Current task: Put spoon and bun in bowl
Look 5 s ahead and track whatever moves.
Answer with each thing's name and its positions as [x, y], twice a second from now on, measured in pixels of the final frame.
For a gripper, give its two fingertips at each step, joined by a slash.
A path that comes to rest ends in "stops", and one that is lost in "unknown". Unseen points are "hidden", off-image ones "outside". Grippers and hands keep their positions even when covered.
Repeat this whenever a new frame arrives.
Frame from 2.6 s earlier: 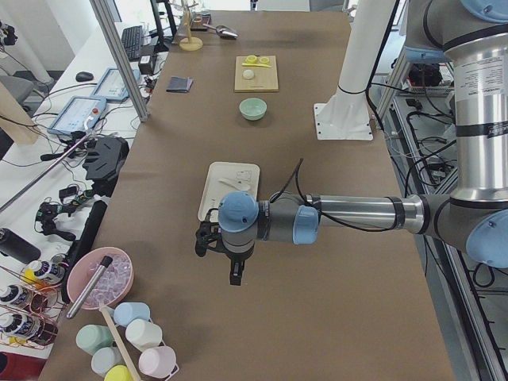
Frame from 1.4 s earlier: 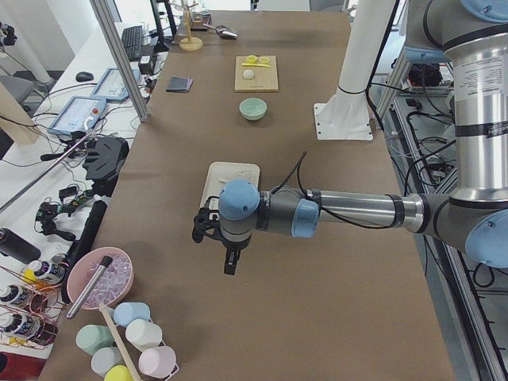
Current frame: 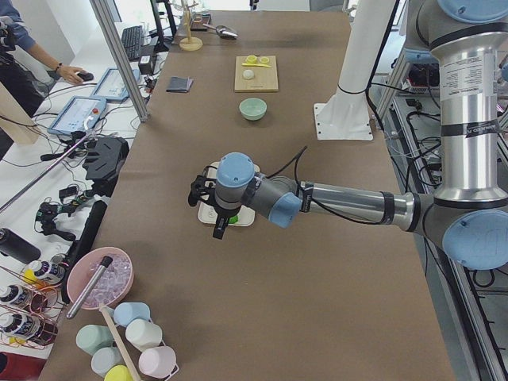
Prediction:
white spoon: hidden hidden [237, 185] [237, 185] [237, 185] [237, 180] [237, 167] [237, 154] [243, 128] [247, 109] [248, 100]
robot's left gripper: [219, 232]/[228, 207] [219, 202]/[228, 184] [220, 184]/[228, 171] [224, 183]/[231, 173] [228, 186]/[234, 177] [229, 186]/[234, 180] [231, 183]/[233, 181] [232, 159]/[233, 156] [239, 127]/[240, 125] [242, 108]/[243, 105] [245, 101]/[245, 99]
robot's right gripper: [255, 10]/[252, 6] [252, 14]/[249, 11] [248, 23]/[246, 19] [247, 29]/[244, 26] [246, 30]/[244, 27] [247, 30]/[245, 27] [247, 30]/[245, 27] [246, 39]/[245, 35] [250, 59]/[249, 53] [253, 70]/[251, 63] [254, 74]/[253, 68]

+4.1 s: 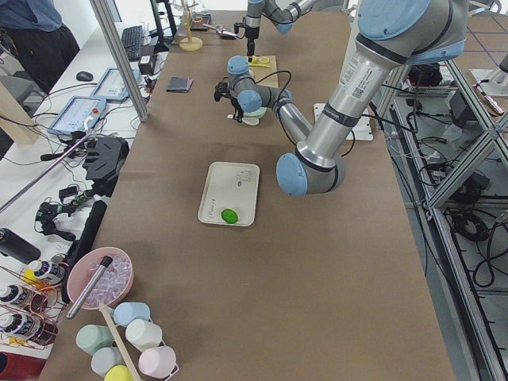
white spoon: [245, 120] [248, 105] [248, 101] [247, 105] hidden hidden hidden hidden hidden hidden [246, 106]
white round bun: [248, 75] hidden hidden hidden hidden hidden hidden hidden hidden hidden [256, 111]
robot's left gripper: [240, 120]/[241, 118] [242, 104]/[243, 101] [246, 102]/[246, 99] [246, 104]/[247, 99] [244, 106]/[247, 92] [238, 117]/[243, 101] [229, 133]/[236, 117] [226, 137]/[233, 120] [222, 145]/[229, 128] [211, 175]/[220, 158] [221, 236]/[231, 213]
robot's right gripper: [251, 63]/[250, 57] [254, 71]/[252, 65] [254, 74]/[253, 69] [254, 74]/[254, 73] [254, 75]/[254, 74] [248, 78]/[248, 77] [252, 94]/[252, 93] [257, 102]/[255, 98] [259, 94]/[254, 86] [249, 64]/[246, 57] [248, 30]/[243, 24]

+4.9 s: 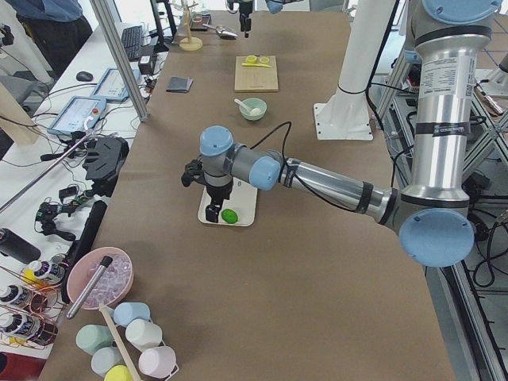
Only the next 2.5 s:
robot's left gripper: [215, 220]/[226, 199] [228, 259]/[234, 233] [234, 268]/[238, 241] [233, 264]/[238, 237] [237, 265]/[242, 238] [238, 266]/[242, 239]
robot's right gripper: [247, 38]/[243, 32] [249, 16]/[245, 11] [250, 11]/[247, 5] stops

